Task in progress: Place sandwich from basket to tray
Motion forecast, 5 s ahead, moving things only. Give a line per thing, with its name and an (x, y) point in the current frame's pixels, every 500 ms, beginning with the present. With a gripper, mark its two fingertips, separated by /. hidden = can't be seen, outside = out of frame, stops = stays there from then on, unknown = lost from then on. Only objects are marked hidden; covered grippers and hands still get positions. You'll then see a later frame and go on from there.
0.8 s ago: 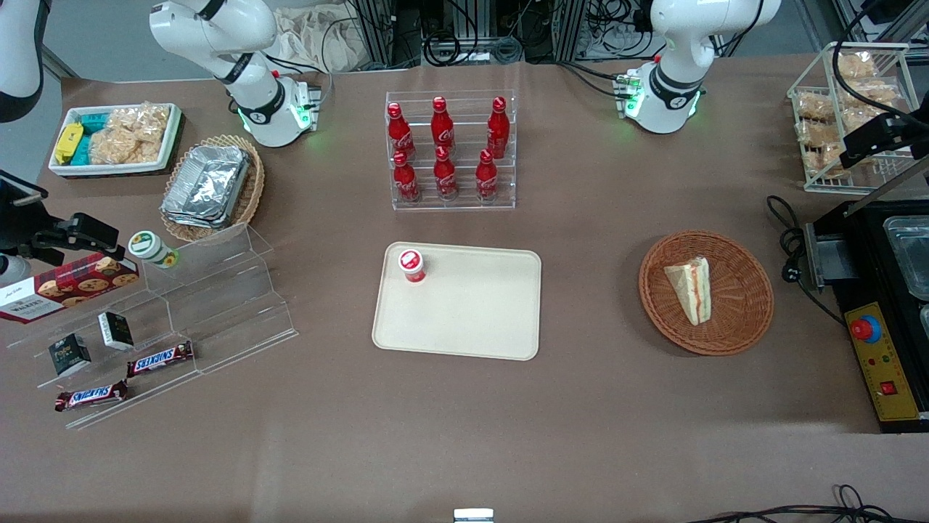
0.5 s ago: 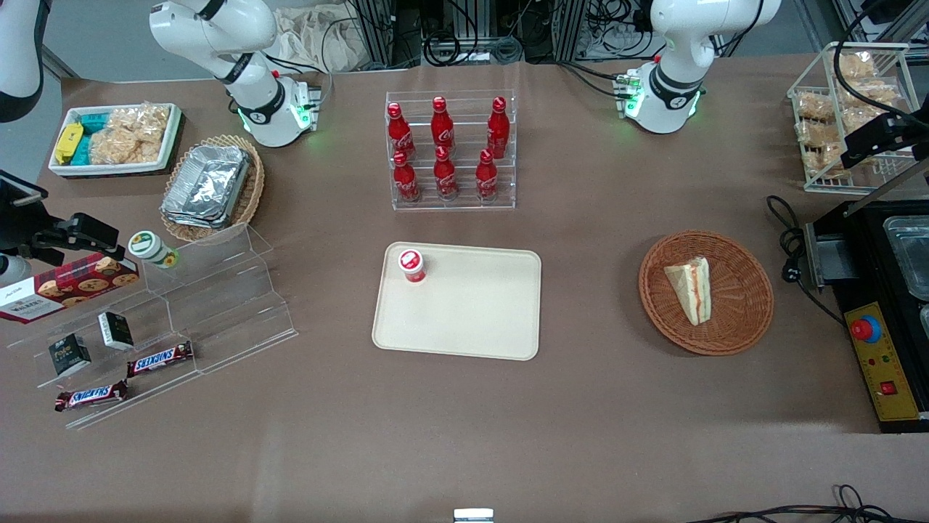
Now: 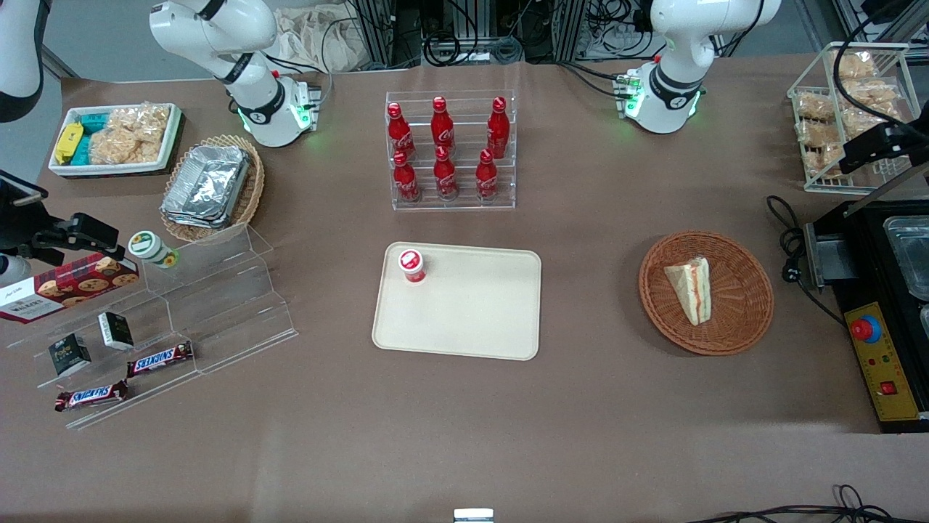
wrapped triangular sandwich: (691, 289) (691, 289) (691, 289) (691, 289) (705, 283) (720, 277) (732, 264) (720, 198) (648, 166) (568, 234) hidden
gripper: (843, 176)/(905, 169) (813, 217)/(867, 205) (740, 262)/(784, 246) (700, 289)/(736, 272) (682, 294)/(715, 279) (691, 291)/(704, 285) (734, 262)/(751, 256) (744, 181)/(766, 177) (627, 136)/(648, 130) (549, 222)/(567, 217) (519, 287)/(534, 281)

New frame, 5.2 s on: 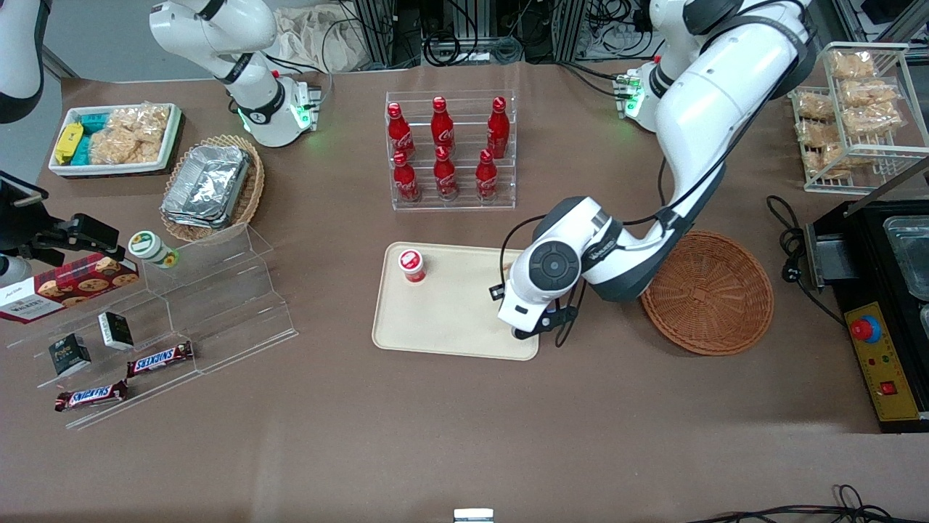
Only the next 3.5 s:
gripper: (511, 292)/(525, 286) (504, 299)/(523, 291) (505, 305)/(542, 286) (583, 297)/(624, 270) (648, 292)/(694, 266) (715, 272)/(767, 252) (777, 241)/(835, 228) (801, 207)/(860, 196)

